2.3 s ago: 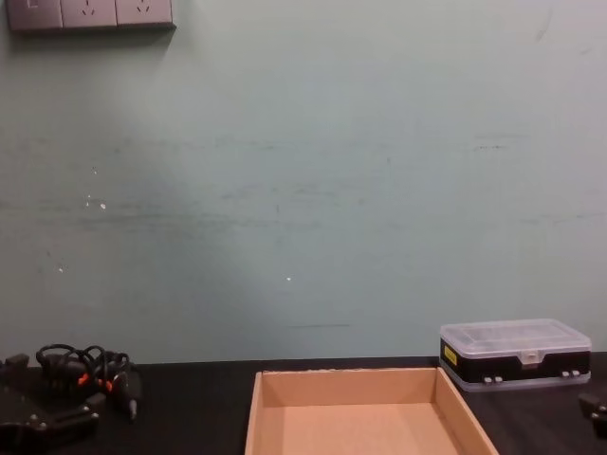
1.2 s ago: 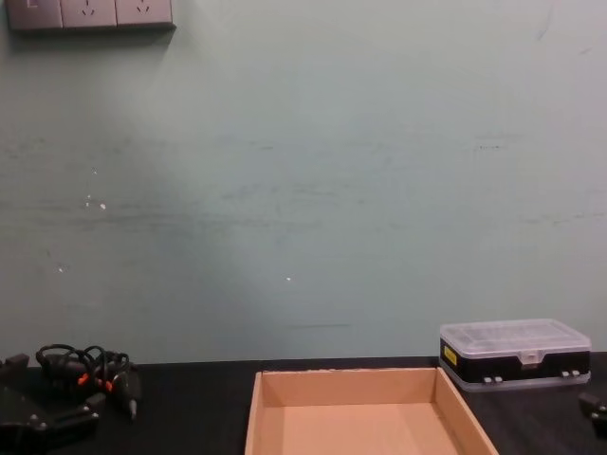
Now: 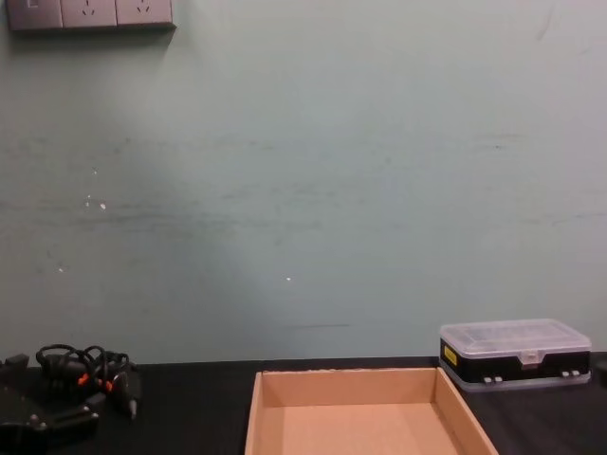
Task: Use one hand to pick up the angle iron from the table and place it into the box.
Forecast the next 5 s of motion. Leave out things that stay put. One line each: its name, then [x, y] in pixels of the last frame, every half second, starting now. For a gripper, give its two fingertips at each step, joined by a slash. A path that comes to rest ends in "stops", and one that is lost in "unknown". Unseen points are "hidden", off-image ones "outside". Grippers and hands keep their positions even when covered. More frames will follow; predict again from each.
robot's right gripper: [605, 374]/outside outside outside outside outside outside outside outside outside outside outside

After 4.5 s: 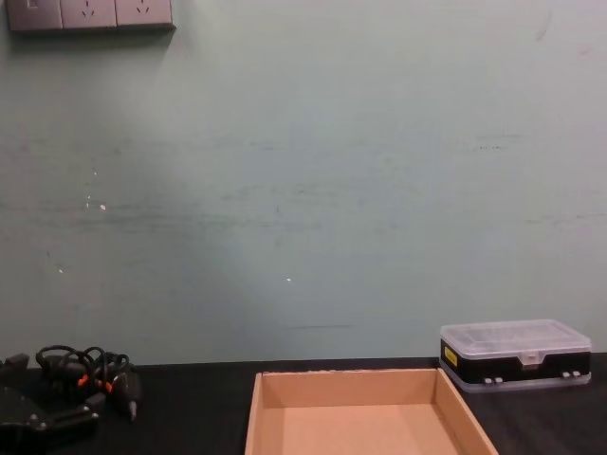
silver metal angle bracket: hidden [579, 449] [518, 413] [445, 392] [424, 410] [425, 428] [429, 438] [434, 446] [437, 450] stops
robot's right gripper: outside outside [524, 409]/[538, 379] [436, 388]/[455, 364] [419, 415]/[439, 392] [420, 435]/[440, 412] [422, 444]/[442, 420] [419, 445]/[451, 407] [422, 390]/[469, 349] [448, 372]/[497, 326] outside/[511, 415]

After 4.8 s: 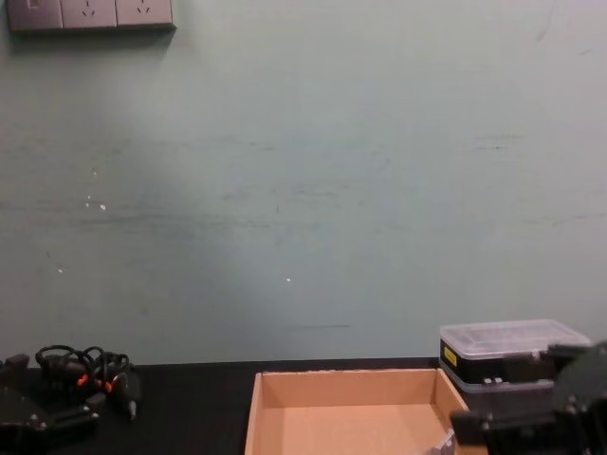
silver metal angle bracket: hidden hidden hidden hidden hidden hidden hidden hidden [401, 392] [349, 391] [341, 421]
robot's right gripper: [460, 430]/[508, 372] outside outside outside outside outside outside outside [399, 377]/[405, 372] [340, 382]/[346, 377] [334, 422]/[340, 417]

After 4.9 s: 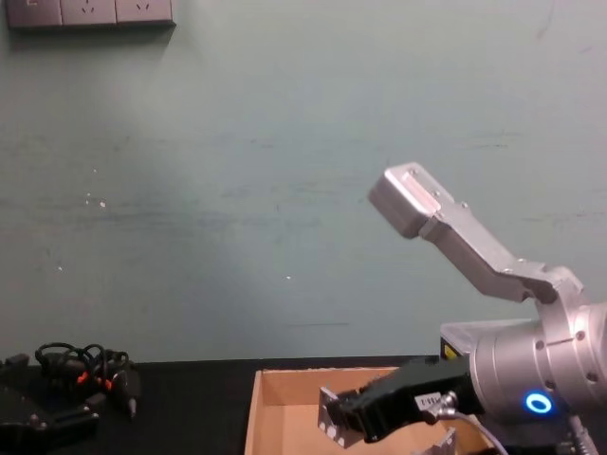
silver metal angle bracket: [340, 419] [344, 430] [348, 441] [352, 452] stops
robot's right gripper: [333, 412]/[339, 408] [339, 439]/[345, 434] [339, 438]/[361, 419] [343, 394]/[392, 359] [356, 381]/[406, 332] outside/[393, 414] outside outside outside outside outside

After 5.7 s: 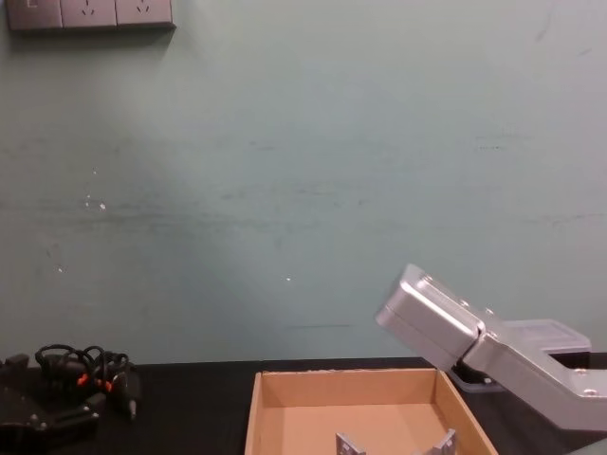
silver metal angle bracket: hidden hidden hidden [379, 384] [422, 370] [411, 386] [399, 403] [389, 418] [394, 430] stops
robot's right gripper: outside outside outside [388, 364]/[394, 356] [428, 353]/[434, 347] [412, 374]/[417, 367] [394, 393]/[400, 386] [389, 404]/[394, 397] [390, 411]/[402, 398] [381, 395]/[413, 361] [396, 364]/[446, 316]

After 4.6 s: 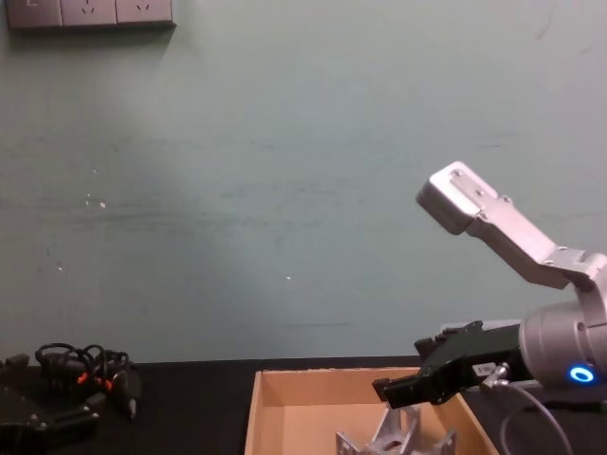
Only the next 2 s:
robot's right gripper: [381, 391]/[418, 353] [406, 358]/[457, 309] [458, 356]/[516, 302] [477, 368]/[537, 312] [476, 367]/[535, 311]

